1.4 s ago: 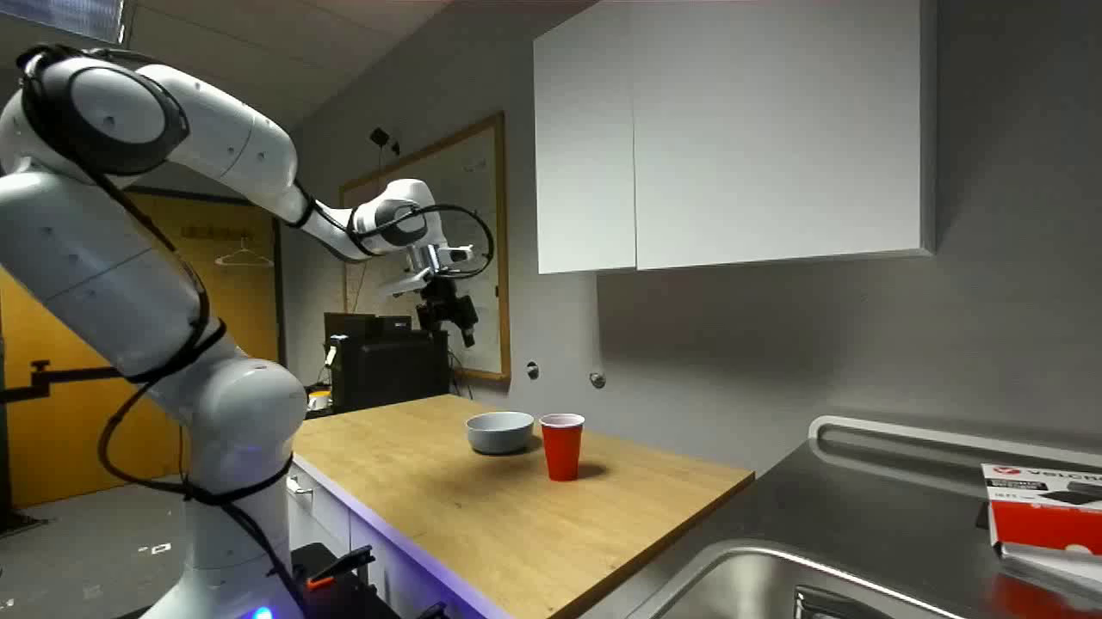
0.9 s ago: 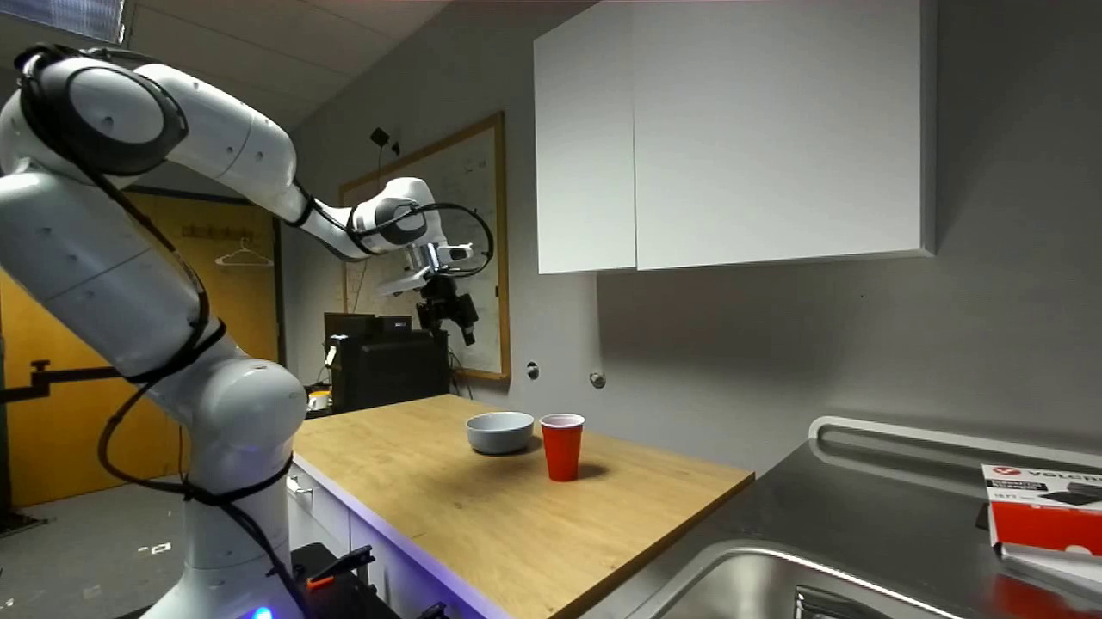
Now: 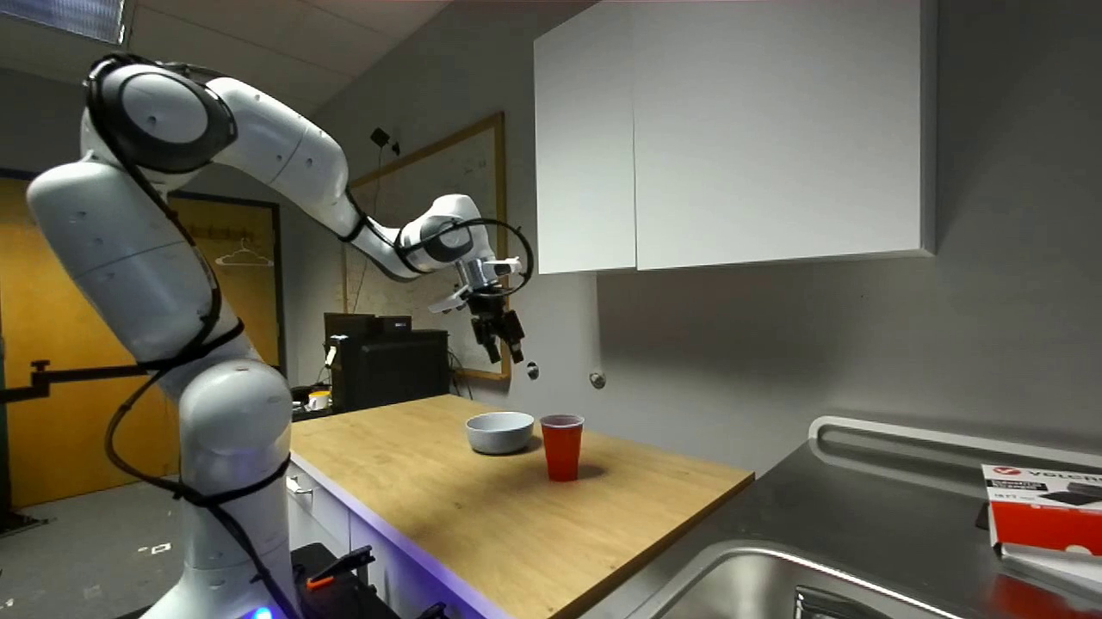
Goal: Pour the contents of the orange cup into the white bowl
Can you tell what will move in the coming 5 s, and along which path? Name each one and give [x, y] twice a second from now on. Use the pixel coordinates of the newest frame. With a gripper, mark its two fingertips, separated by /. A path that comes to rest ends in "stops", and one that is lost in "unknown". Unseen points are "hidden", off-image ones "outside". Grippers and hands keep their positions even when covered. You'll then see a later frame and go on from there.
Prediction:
orange cup: [561, 447] [561, 447] [561, 447] [559, 446] [559, 442] [562, 434] [546, 391] [523, 346] [522, 347] [533, 371] [529, 374]
gripper: [519, 359]/[497, 360] [552, 392]/[535, 386] [568, 424]/[554, 413] [568, 452]/[557, 438] [563, 462]/[559, 455] [571, 451]/[570, 450] [563, 401]/[562, 402] [525, 332]/[524, 332] [532, 338]/[532, 339] [546, 366]/[546, 367] [542, 371]/[542, 373]

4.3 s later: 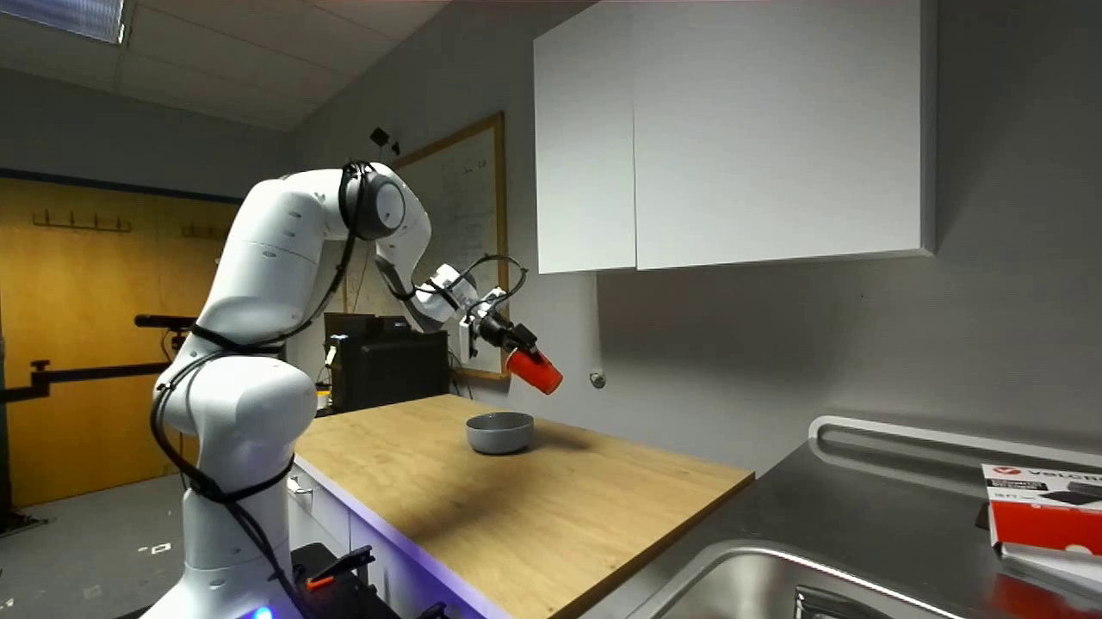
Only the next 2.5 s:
gripper: [543, 360]/[543, 362] [544, 369]/[545, 371] [533, 373]/[533, 374] [524, 360]/[525, 361] [520, 350]/[521, 351] [517, 343]/[518, 345]

